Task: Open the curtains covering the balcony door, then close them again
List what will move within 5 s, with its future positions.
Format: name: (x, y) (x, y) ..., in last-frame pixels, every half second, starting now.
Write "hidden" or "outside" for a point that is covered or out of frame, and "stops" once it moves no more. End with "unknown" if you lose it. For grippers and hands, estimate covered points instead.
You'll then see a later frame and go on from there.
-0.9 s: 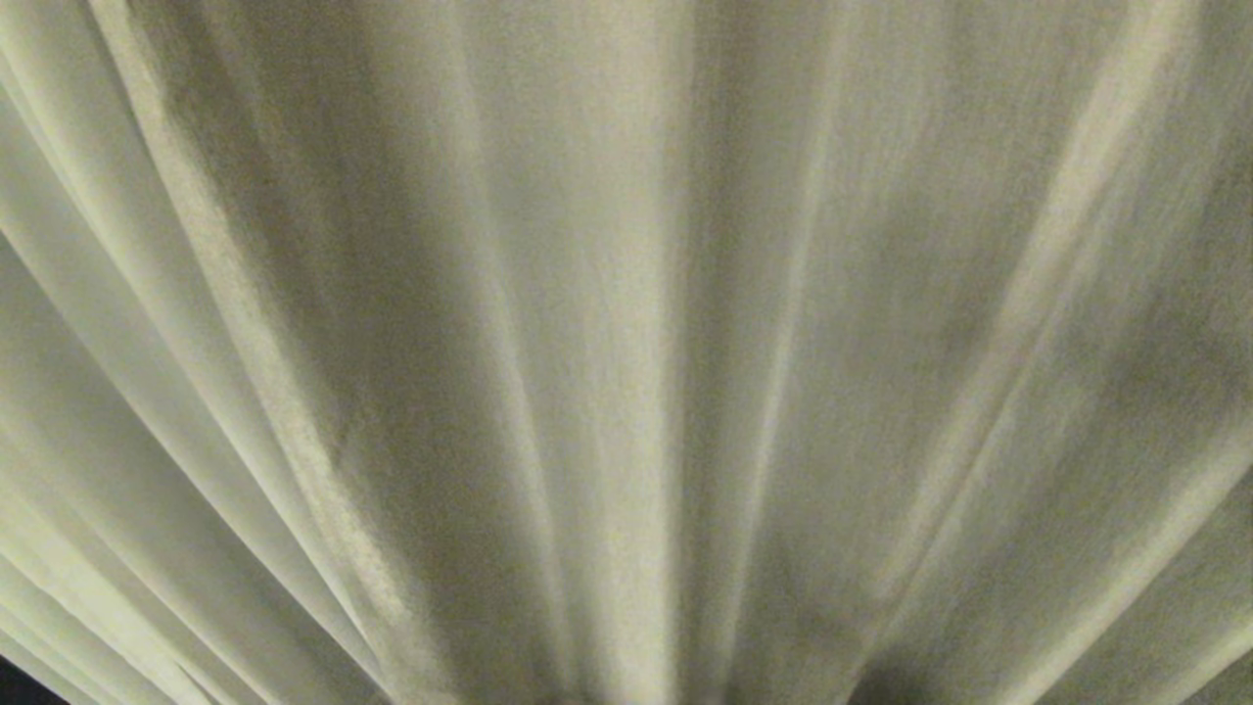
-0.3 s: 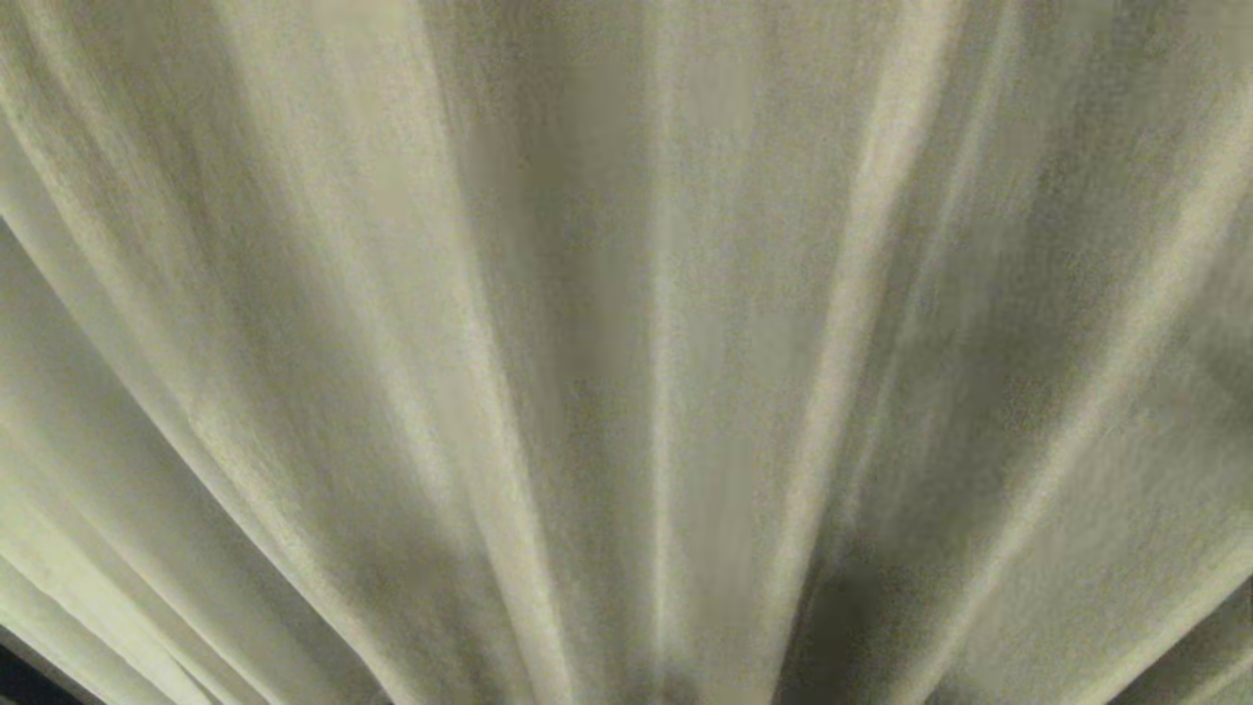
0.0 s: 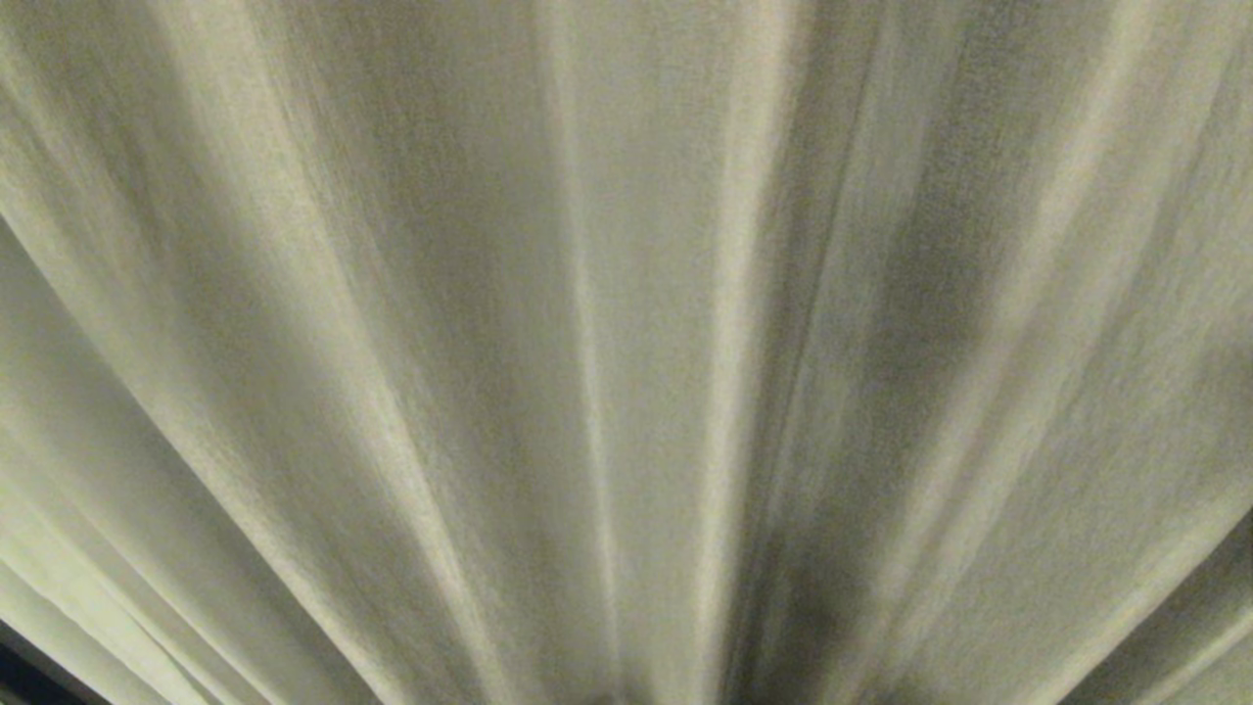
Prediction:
beige curtain panel: (681, 333) (659, 338) (645, 341) (636, 346) (627, 352) (630, 349) (633, 348) (636, 347) (640, 346) (654, 340) (683, 333)
beige curtain panel: (118, 539) (90, 592) (67, 631) (43, 656) hidden (35, 674) (42, 667) (51, 658) (62, 646) (84, 614) (108, 553)

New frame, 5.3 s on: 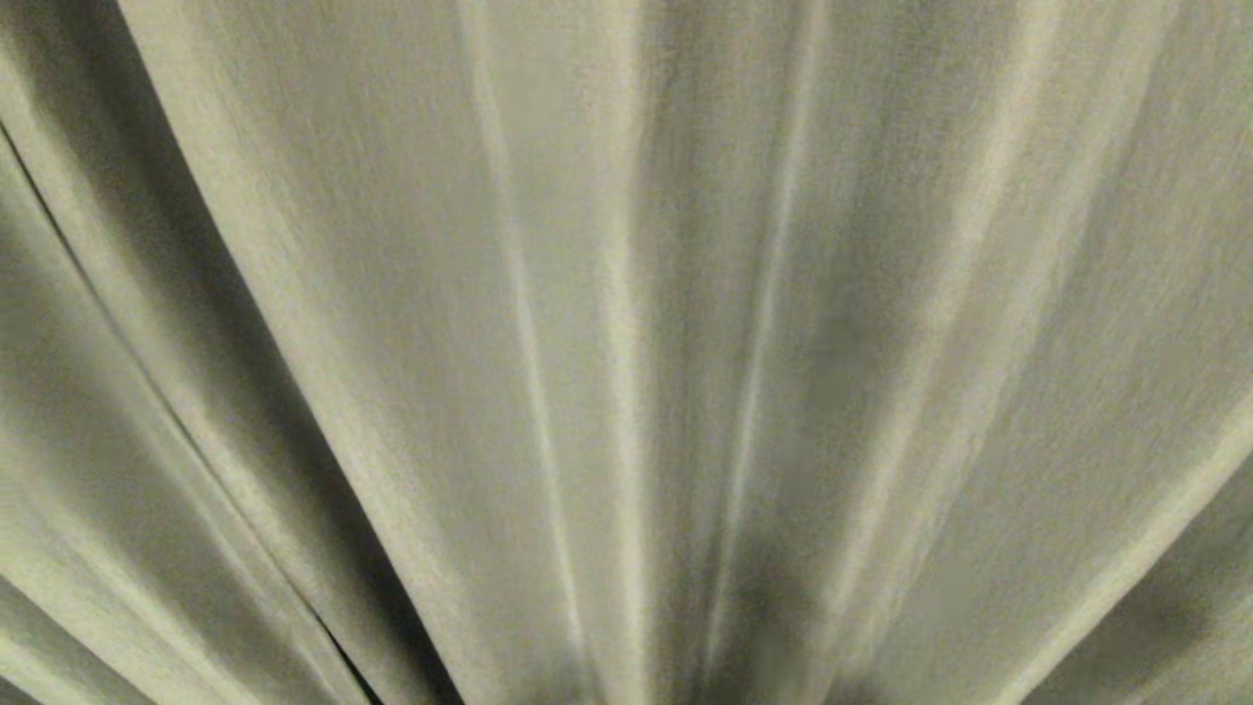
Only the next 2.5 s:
beige curtain panel: (705, 329) (766, 333) (837, 338) (898, 343) (939, 349) (947, 351)
beige curtain panel: (121, 509) (162, 431) (221, 384) (276, 365) (314, 356) (322, 354)

